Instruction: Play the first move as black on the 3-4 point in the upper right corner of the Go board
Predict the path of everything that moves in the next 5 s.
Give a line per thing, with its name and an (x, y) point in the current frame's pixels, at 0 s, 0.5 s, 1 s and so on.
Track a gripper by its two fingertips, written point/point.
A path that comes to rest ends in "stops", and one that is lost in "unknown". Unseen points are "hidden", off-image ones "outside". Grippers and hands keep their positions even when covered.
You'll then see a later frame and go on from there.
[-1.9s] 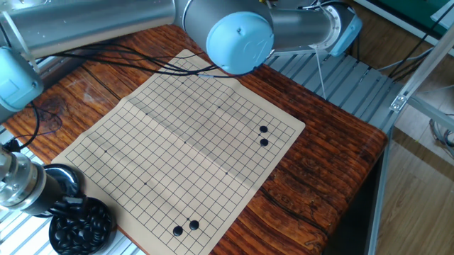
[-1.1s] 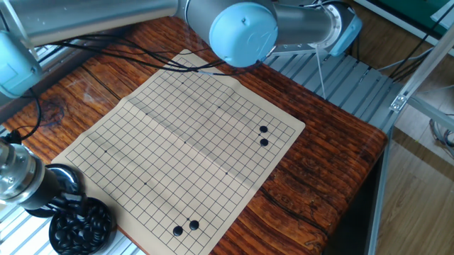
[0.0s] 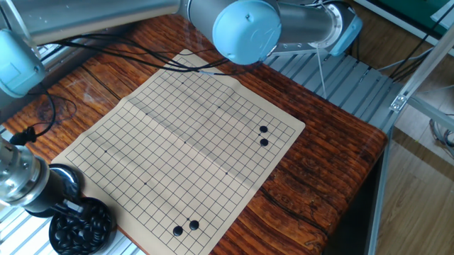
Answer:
gripper: (90, 217)/(82, 213) (93, 220)/(85, 216) (93, 220)/(85, 216) (90, 223)/(83, 218) (90, 224)/(84, 219) (89, 227)/(82, 221) (88, 224)/(81, 219) (91, 222)/(83, 217) (92, 220)/(84, 215) stops

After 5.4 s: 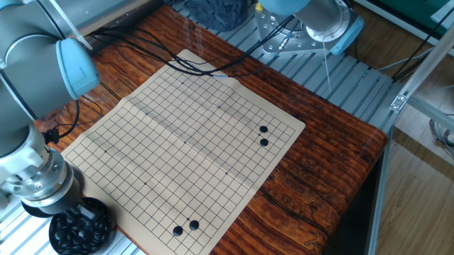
gripper: (92, 224)/(85, 220) (91, 228)/(84, 223) (92, 222)/(85, 218) (92, 220)/(86, 215) (92, 218)/(86, 213) (94, 216)/(88, 211) (93, 223)/(87, 218) (93, 224)/(87, 219) (90, 220)/(84, 215) stops

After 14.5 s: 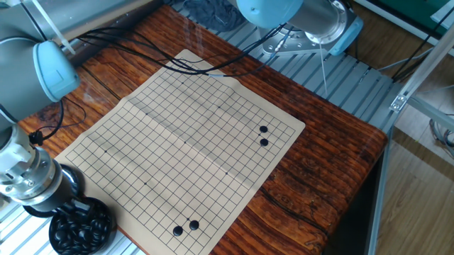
gripper: (89, 221)/(78, 218) (91, 220)/(81, 217) (95, 220)/(86, 217) (97, 218)/(87, 216) (99, 212)/(89, 210) (98, 210)/(88, 209) (97, 210)/(87, 209) (97, 213)/(86, 213) (97, 215)/(91, 214) (93, 214)/(91, 214) (84, 216)/(76, 216)

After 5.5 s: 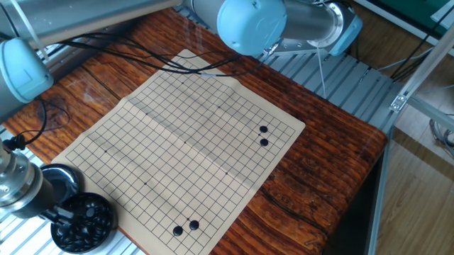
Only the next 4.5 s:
gripper: (76, 227)/(68, 224) (68, 225)/(60, 222) (69, 222)/(61, 219) (68, 222)/(60, 219) (70, 225)/(62, 222) (71, 226)/(63, 223) (71, 227)/(65, 225) (72, 226)/(67, 224) (71, 218)/(71, 218) (66, 219)/(66, 219)

